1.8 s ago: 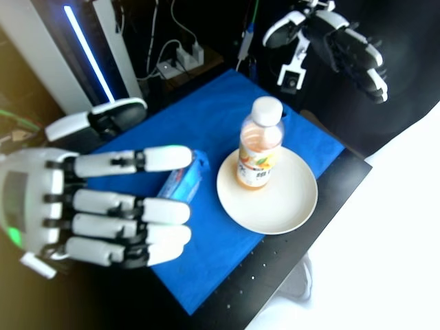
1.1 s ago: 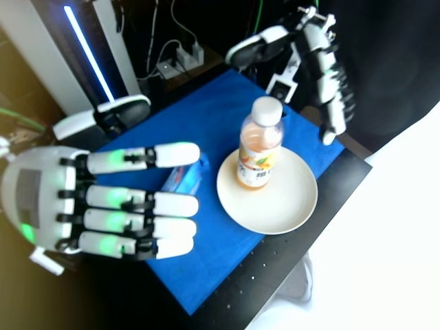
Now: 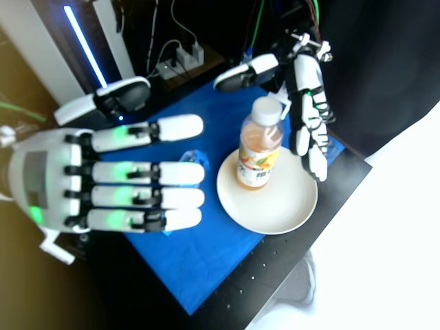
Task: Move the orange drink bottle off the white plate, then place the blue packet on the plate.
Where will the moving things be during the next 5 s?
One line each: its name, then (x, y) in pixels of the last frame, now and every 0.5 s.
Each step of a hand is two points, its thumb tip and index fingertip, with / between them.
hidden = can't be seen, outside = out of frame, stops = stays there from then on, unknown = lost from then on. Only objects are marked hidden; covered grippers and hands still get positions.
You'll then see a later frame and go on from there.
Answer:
orange drink bottle: (260, 144) (260, 144) (260, 143) (259, 139) (256, 116) (252, 92) (248, 75) (243, 84) (243, 89) stops
left robot hand: (149, 87)/(202, 124) (147, 84)/(199, 125) (147, 81)/(198, 119) (144, 76)/(195, 107) (142, 72)/(195, 108) (139, 69)/(195, 109) (138, 66)/(195, 111) (139, 66)/(199, 118) (139, 66)/(199, 118) (140, 67)/(199, 115) (140, 64)/(200, 113)
right robot hand: (215, 86)/(300, 154) (214, 109)/(291, 173) (224, 128)/(272, 176) (225, 131)/(249, 167) (221, 108)/(243, 138) (218, 85)/(238, 110) (214, 68)/(232, 88) (210, 77)/(229, 98) (211, 82)/(232, 109) (212, 86)/(236, 120) (209, 71)/(245, 106)

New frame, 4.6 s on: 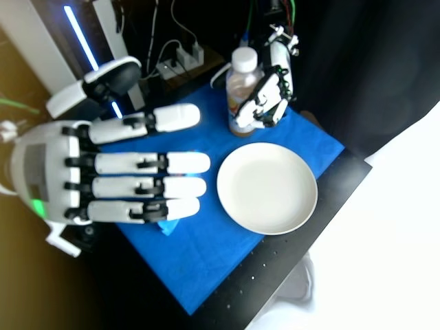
left robot hand: (140, 65)/(199, 113) (140, 63)/(200, 113) (142, 66)/(200, 115) (160, 89)/(229, 122) (178, 111)/(258, 129) (166, 121)/(247, 146) (156, 134)/(234, 166) (151, 152)/(221, 190) (155, 163)/(212, 203) (156, 181)/(198, 209) (158, 184)/(191, 204)
right robot hand: (212, 85)/(236, 119) (208, 68)/(247, 103) (208, 38)/(274, 77) (218, 30)/(285, 64) (228, 23)/(296, 50) (232, 25)/(301, 47) (233, 26)/(304, 45) (232, 23)/(304, 44) (230, 20)/(302, 42) (229, 22)/(301, 43) (230, 23)/(305, 50)

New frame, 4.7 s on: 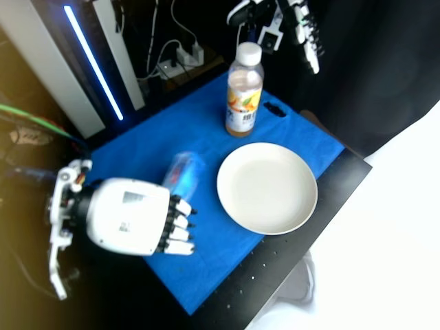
blue packet: (174, 193) (176, 180) (178, 168) (191, 146) (234, 138) (248, 151) (259, 162) (257, 168) (255, 174) stops
left robot hand: (155, 190)/(190, 212) (159, 179)/(191, 199) (163, 167)/(192, 187) (173, 143)/(208, 164) (221, 134)/(252, 146) (236, 146)/(263, 151) (247, 157)/(272, 158) (245, 163)/(270, 164) (242, 168)/(269, 172) (236, 160)/(275, 163) (211, 120)/(268, 119)
right robot hand: (228, 23)/(300, 43) (232, 22)/(309, 54) (235, 22)/(317, 66) (236, 20)/(321, 65) (239, 19)/(324, 62) (239, 20)/(324, 60) (240, 16)/(323, 60) (238, 14)/(322, 60) (238, 14)/(321, 61) (237, 13)/(320, 62) outside

